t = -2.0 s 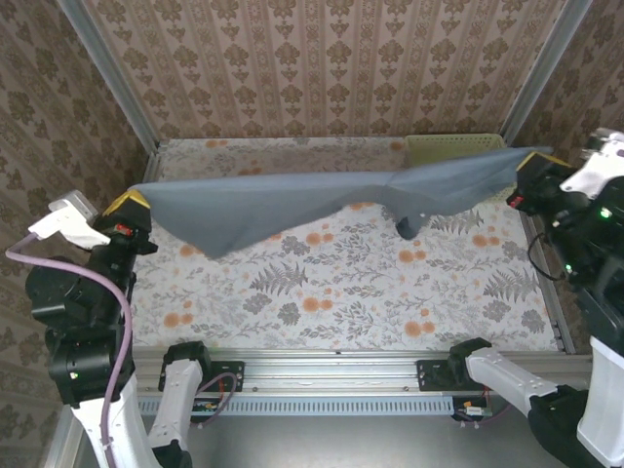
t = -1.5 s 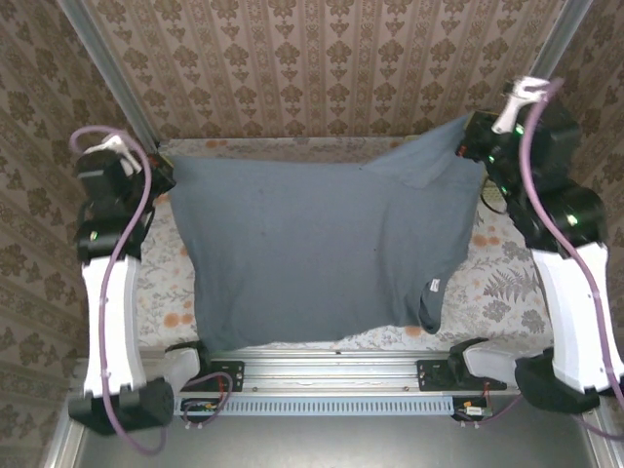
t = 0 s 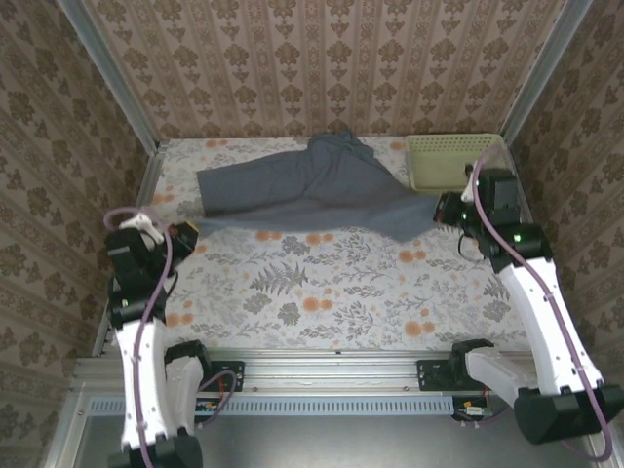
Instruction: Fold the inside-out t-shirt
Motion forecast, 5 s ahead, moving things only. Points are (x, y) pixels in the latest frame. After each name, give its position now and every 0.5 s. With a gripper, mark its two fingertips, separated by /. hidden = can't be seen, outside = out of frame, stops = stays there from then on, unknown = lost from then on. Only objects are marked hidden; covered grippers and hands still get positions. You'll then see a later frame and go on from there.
gray t-shirt: (317, 192) (320, 236) (317, 232) (313, 229) (312, 227) (312, 227) (312, 227) (311, 226) (315, 232) (322, 244) (327, 251)
robot's left gripper: (192, 225)/(192, 225) (205, 295)/(205, 295) (200, 290)/(200, 290) (197, 278)/(197, 278) (188, 278)/(199, 263) (233, 271)/(253, 260) (223, 289)/(241, 274) (223, 273)/(247, 257) (246, 267)/(270, 254) (240, 280)/(264, 267) (200, 216)/(224, 198)
robot's right gripper: (443, 200)/(444, 200) (455, 278)/(455, 279) (445, 251)/(446, 252) (420, 213)/(420, 213) (396, 184)/(412, 186) (396, 230)/(415, 233) (408, 247)/(426, 257) (396, 233)/(417, 240) (372, 239)/(393, 242) (385, 267)/(406, 275) (378, 212)/(401, 217)

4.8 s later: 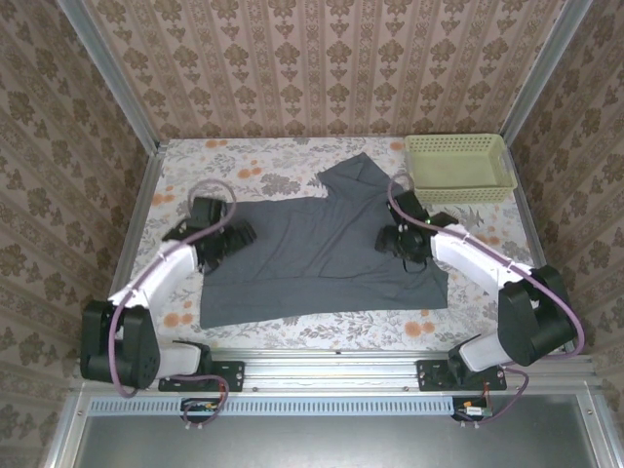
gray t-shirt: (327, 251) (327, 251) (327, 251) (327, 251) (327, 251) (327, 252) (328, 253) (329, 254) (330, 258) (331, 263) (330, 265)
robot's left gripper: (224, 253)/(249, 237) (196, 208)/(218, 192) (206, 211)/(222, 200) (213, 208)/(218, 206) (218, 225)/(219, 225) (232, 238)/(232, 238) (228, 243)/(228, 242) (215, 246)/(215, 245) (205, 246)/(206, 246) (198, 246)/(199, 245) (199, 247)/(199, 247)
robot's right gripper: (384, 246)/(407, 252) (369, 202)/(394, 204) (365, 191)/(390, 193) (362, 178)/(386, 180) (358, 158)/(378, 160) (355, 163)/(372, 166) (361, 164)/(361, 164) (360, 153)/(374, 156) (368, 183)/(382, 187) (374, 220)/(388, 225) (372, 181)/(387, 184)

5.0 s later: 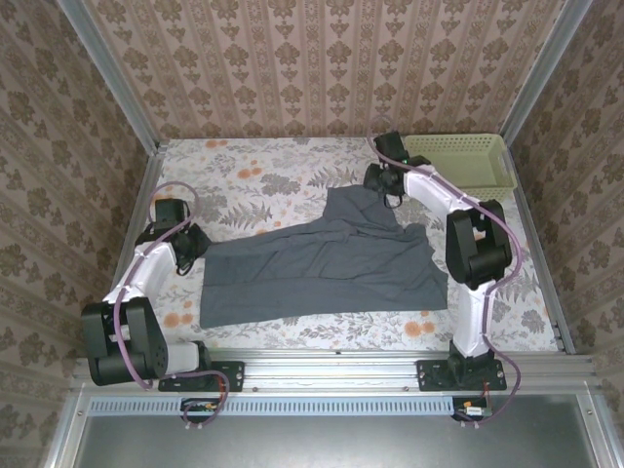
gray t-shirt: (330, 265) (330, 265) (330, 265) (329, 257) (325, 241) (323, 239) (323, 248) (323, 260) stops
robot's left gripper: (199, 247)/(199, 247) (201, 247)/(201, 247) (201, 247)/(202, 247) (196, 235)/(196, 234) (198, 207)/(198, 206) (200, 198)/(200, 198) (195, 222)/(195, 222) (199, 254)/(199, 254) (199, 269)/(202, 266) (191, 247)/(205, 237) (233, 259)/(248, 251)
robot's right gripper: (372, 181)/(387, 185) (372, 177)/(387, 180) (378, 184)/(381, 185) (382, 170)/(383, 170) (384, 118)/(384, 118) (384, 123)/(385, 123) (399, 163)/(400, 163) (422, 225)/(423, 225) (429, 254)/(430, 255) (425, 242)/(443, 252) (376, 234)/(395, 244)

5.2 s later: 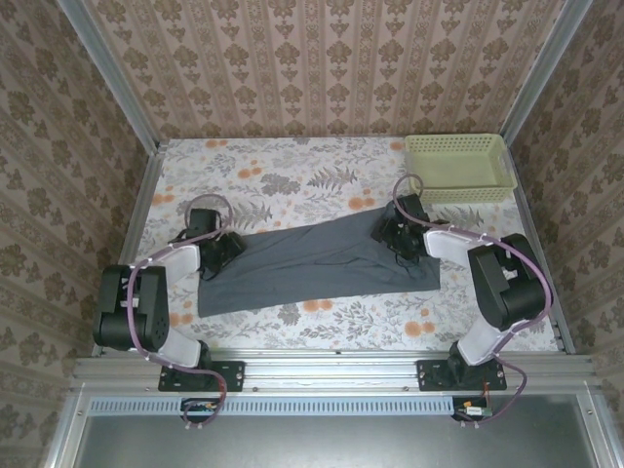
gray t-shirt: (322, 261) (322, 262) (321, 262) (320, 263) (318, 266) (315, 267) (311, 269) (307, 272) (302, 275) (297, 277) (292, 279)
robot's left gripper: (226, 259)/(240, 248) (221, 259)/(238, 244) (221, 260)/(244, 245) (218, 271)/(242, 256) (217, 277)/(242, 263) (223, 266)/(248, 254) (226, 277)/(247, 268) (243, 281)/(257, 276) (245, 297)/(258, 291) (243, 300)/(252, 295) (241, 300)/(252, 294)
robot's right gripper: (379, 236)/(397, 247) (390, 241)/(410, 254) (408, 245)/(439, 258) (399, 247)/(414, 251) (418, 252)/(419, 253) (427, 232)/(428, 232) (356, 222)/(357, 221) (321, 235)/(322, 235) (294, 239)/(295, 239) (268, 253)/(269, 253) (254, 262)/(260, 261)

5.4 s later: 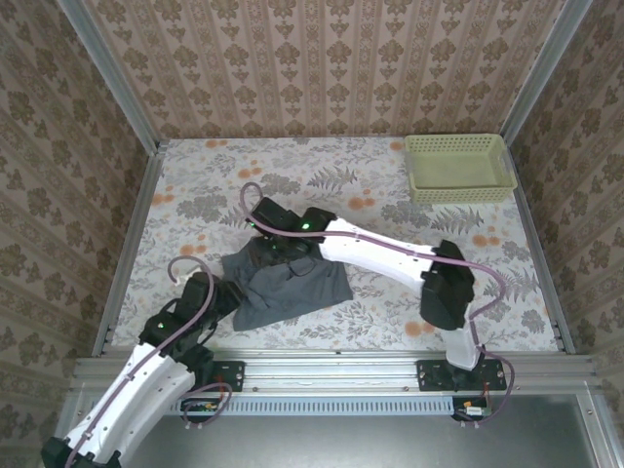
robot's left gripper: (218, 302)/(234, 291) (250, 260)/(276, 256) (262, 270)/(268, 270) (245, 297)/(245, 297) (224, 321)/(236, 315) (249, 278)/(269, 274) (246, 290)/(247, 290) (226, 310)/(240, 305) (238, 251)/(255, 245) (241, 241)/(241, 241) (214, 258)/(214, 258)
robot's right gripper: (258, 255)/(276, 250) (333, 253)/(351, 251) (341, 247)/(359, 246) (330, 245)/(347, 244) (333, 245)/(350, 244) (334, 244)/(351, 243) (330, 243)/(347, 241) (332, 243)/(350, 241) (329, 243)/(347, 241) (332, 245)/(350, 243) (327, 246)/(345, 243)

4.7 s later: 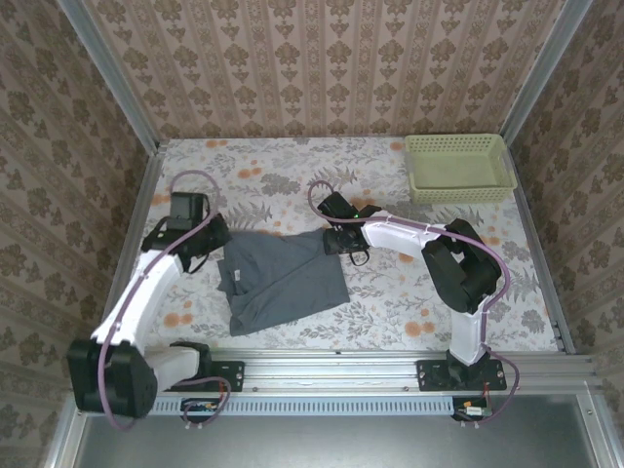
gray t-shirt: (285, 279) (286, 281) (286, 281) (285, 282) (284, 283) (282, 279) (301, 273) (312, 272) stops
robot's left gripper: (223, 233)/(223, 233) (208, 271)/(215, 266) (212, 279)/(232, 269) (235, 322)/(238, 321) (231, 321)/(232, 320) (230, 311)/(231, 311) (242, 270)/(242, 270) (232, 233)/(255, 228) (243, 279)/(263, 271) (250, 267)/(267, 261) (252, 267)/(261, 263)
robot's right gripper: (332, 245)/(350, 243) (328, 251)/(346, 248) (329, 257)/(350, 251) (332, 264)/(351, 260) (339, 261)/(357, 258) (301, 239)/(316, 235) (356, 268)/(370, 268) (349, 248)/(369, 248) (321, 224)/(340, 218) (312, 225)/(330, 218) (320, 229)/(327, 227)

